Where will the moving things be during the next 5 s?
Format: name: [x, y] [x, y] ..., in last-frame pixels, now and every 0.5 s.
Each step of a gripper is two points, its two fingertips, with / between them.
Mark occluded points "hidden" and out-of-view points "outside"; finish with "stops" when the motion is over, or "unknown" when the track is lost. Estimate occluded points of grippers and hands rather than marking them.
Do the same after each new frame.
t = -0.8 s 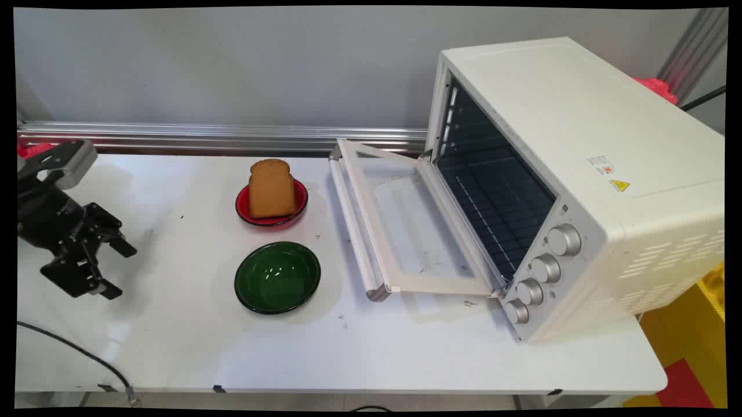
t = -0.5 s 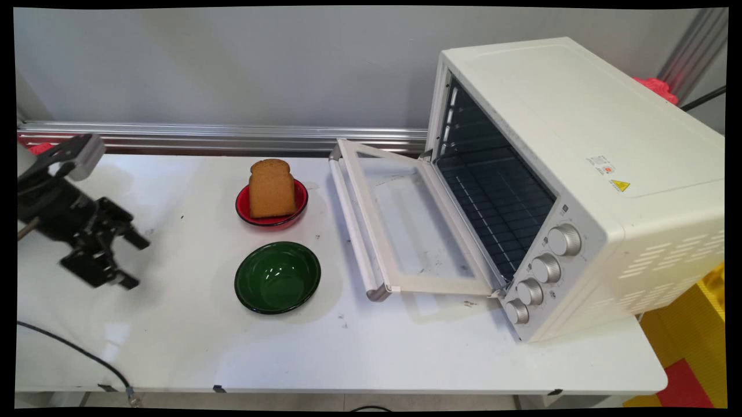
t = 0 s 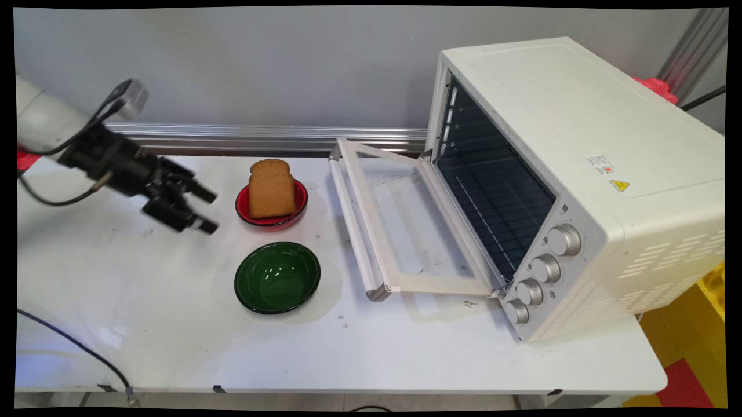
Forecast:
toaster oven glass door: [409, 220] [409, 220] [409, 220] [409, 220] [409, 220] [409, 220] [409, 220] [409, 220] [412, 215] [415, 209] [424, 201]
robot gripper: [215, 198]/[215, 228] [240, 185]/[240, 215] [262, 179]/[262, 205] [270, 193]/[269, 202] [287, 203]/[286, 207] [316, 215]/[314, 220] [335, 228]/[333, 233] [346, 233]/[344, 239] [358, 224]/[356, 230] [370, 212]/[369, 217] [387, 194]/[386, 200]

